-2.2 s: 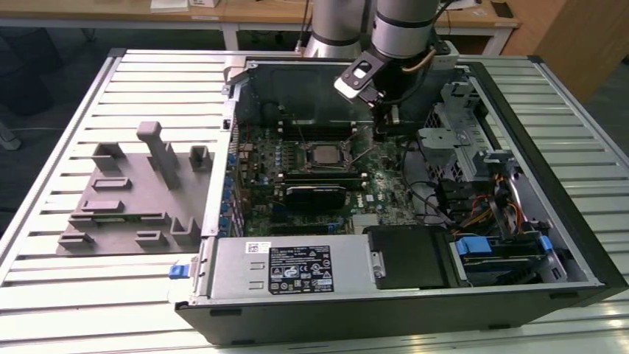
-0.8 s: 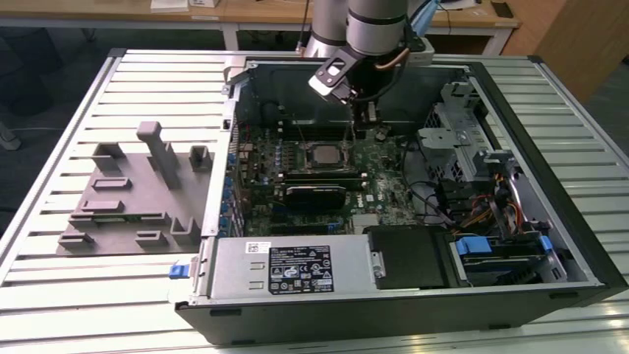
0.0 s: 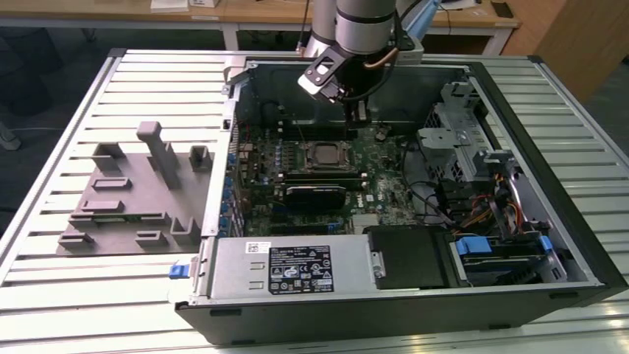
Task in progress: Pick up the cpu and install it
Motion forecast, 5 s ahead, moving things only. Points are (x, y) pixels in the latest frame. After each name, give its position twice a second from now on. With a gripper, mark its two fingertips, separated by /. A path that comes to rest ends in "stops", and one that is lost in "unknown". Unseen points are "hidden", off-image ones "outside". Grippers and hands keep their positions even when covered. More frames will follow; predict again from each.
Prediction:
gripper: (351, 136)/(351, 136) (351, 136)/(351, 136) (346, 137)/(346, 137) (346, 137)/(346, 137) (344, 139)/(344, 139) (342, 141)/(341, 141) (337, 143)/(337, 142) (332, 144)/(332, 144) stops

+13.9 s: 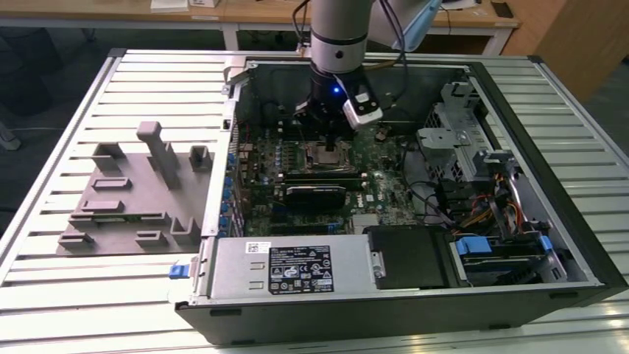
gripper: (330, 149)/(330, 149) (325, 149)/(325, 149) (320, 150)/(320, 150) (316, 151)/(315, 151) (314, 153)/(313, 153) stops

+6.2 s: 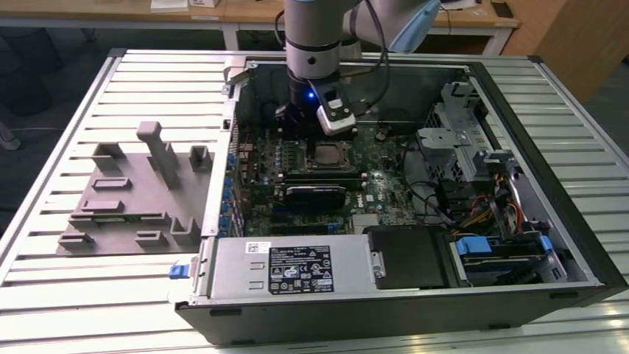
gripper: (312, 152)/(311, 152) (312, 148)/(312, 148) (312, 145)/(312, 145) (312, 144)/(312, 144) (318, 144)/(317, 144) (326, 144)/(325, 144) (328, 144)/(328, 144) (328, 145)/(328, 145) (329, 143)/(328, 143) stops

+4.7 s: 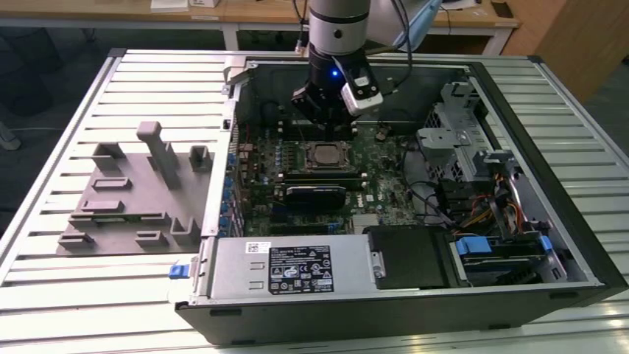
gripper: (329, 138)/(329, 138) (329, 138)/(329, 138) (329, 138)/(329, 138) (328, 138)/(328, 138) (324, 138)/(323, 138) (316, 138)/(316, 138) (308, 138)/(307, 138) (298, 138)/(298, 138) (292, 136)/(292, 136) (291, 131)/(290, 131) (290, 129)/(290, 129)

